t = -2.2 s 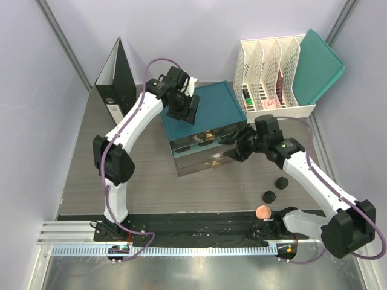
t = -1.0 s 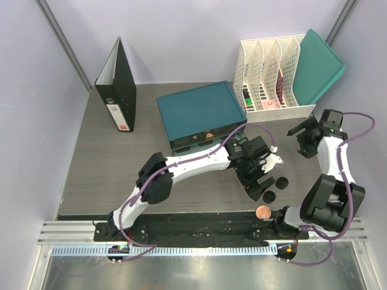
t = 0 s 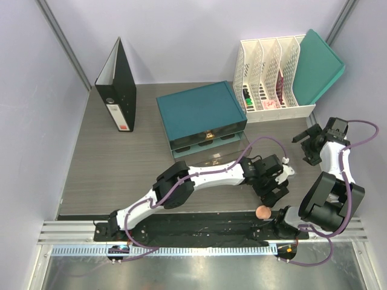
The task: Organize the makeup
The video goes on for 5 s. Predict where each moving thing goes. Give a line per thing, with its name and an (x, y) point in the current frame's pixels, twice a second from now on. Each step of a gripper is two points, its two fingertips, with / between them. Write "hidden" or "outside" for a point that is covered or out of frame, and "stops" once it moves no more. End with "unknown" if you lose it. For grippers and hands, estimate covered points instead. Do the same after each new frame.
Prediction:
robot's left gripper: (263, 191)/(273, 207) (269, 192)/(276, 203) (263, 188)/(268, 195) (242, 154)/(248, 160) (216, 140)/(223, 146) (220, 140)/(227, 146) (220, 142)/(231, 151) (219, 133)/(234, 145) (216, 120)/(233, 133) (210, 116)/(228, 129) (208, 115)/(226, 127)
robot's right gripper: (294, 142)/(304, 158) (294, 143)/(304, 159) (291, 143)/(301, 159) (289, 144)/(298, 160) (285, 148)/(294, 163) (281, 151)/(290, 166) (280, 152)/(289, 168) (285, 156)/(298, 172) (278, 174)/(293, 190) (273, 177)/(287, 191) (275, 181)/(282, 187)

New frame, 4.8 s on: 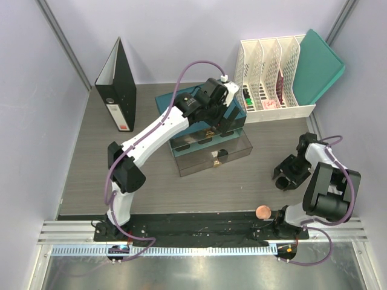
black round jar: (282, 183) (279, 176) (255, 152) (234, 136) (234, 142) (235, 146) hidden hidden hidden (235, 147) (235, 147)
peach round makeup puff: (263, 212) (263, 212) (263, 212) (263, 212) (263, 212) (263, 212) (263, 212) (263, 212) (263, 212) (263, 212) (260, 197)
robot's left gripper: (209, 115)/(227, 127) (206, 115)/(224, 128) (202, 113)/(221, 125) (200, 115)/(219, 127) (199, 114)/(217, 126) (201, 117)/(220, 129) (220, 136)/(234, 150) (249, 178)/(258, 192) (255, 207)/(262, 217) (263, 214)/(263, 215) (260, 204)/(260, 204)
robot's right gripper: (274, 179)/(284, 189) (274, 178)/(281, 186) (251, 139)/(261, 144) (226, 137)/(236, 140) (224, 137)/(238, 143) (226, 135)/(241, 141) (250, 150)/(265, 158) (263, 136)/(274, 147) (274, 135)/(285, 146) (276, 135)/(286, 146) (276, 138)/(286, 150)

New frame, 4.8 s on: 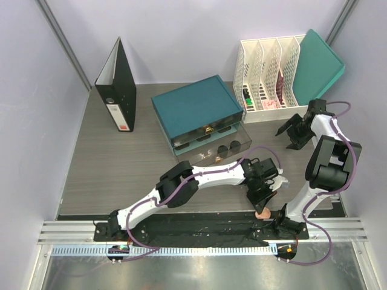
peach round makeup puff: (263, 213) (256, 171) (226, 153) hidden (208, 145) (209, 144) (209, 143) (207, 141) hidden hidden hidden
clear drawer with gold handle: (213, 150) (213, 150) (213, 150) (213, 150) (213, 150) (213, 150) (212, 149) (208, 143) (203, 134) stops
robot's left gripper: (260, 213)/(260, 213) (254, 171)/(254, 171) (224, 154)/(224, 154) (211, 144)/(212, 144) (202, 138)/(218, 147) (196, 112)/(196, 112) (182, 120)/(182, 120) (182, 120)/(182, 120) (177, 118)/(177, 118) stops
robot's right gripper: (277, 136)/(287, 147) (271, 144)/(281, 154) (255, 149)/(266, 158) (242, 165)/(255, 173) (234, 162)/(247, 168) (230, 166)/(230, 166) (226, 162)/(226, 162) (221, 151)/(221, 151) (211, 139)/(211, 139) (210, 137)/(210, 137) (214, 148)/(214, 148)

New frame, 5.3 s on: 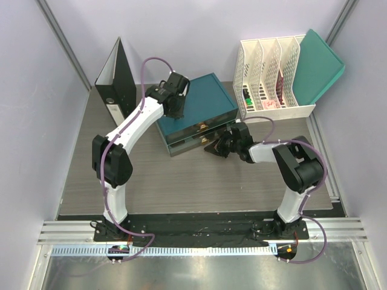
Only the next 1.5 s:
robot's left gripper: (176, 118)/(176, 118) (176, 117)/(176, 117) (162, 114)/(183, 118) (157, 125)/(178, 129)
robot's right gripper: (206, 149)/(206, 149) (201, 142)/(201, 142) (218, 133)/(219, 133) (228, 133)/(246, 139)

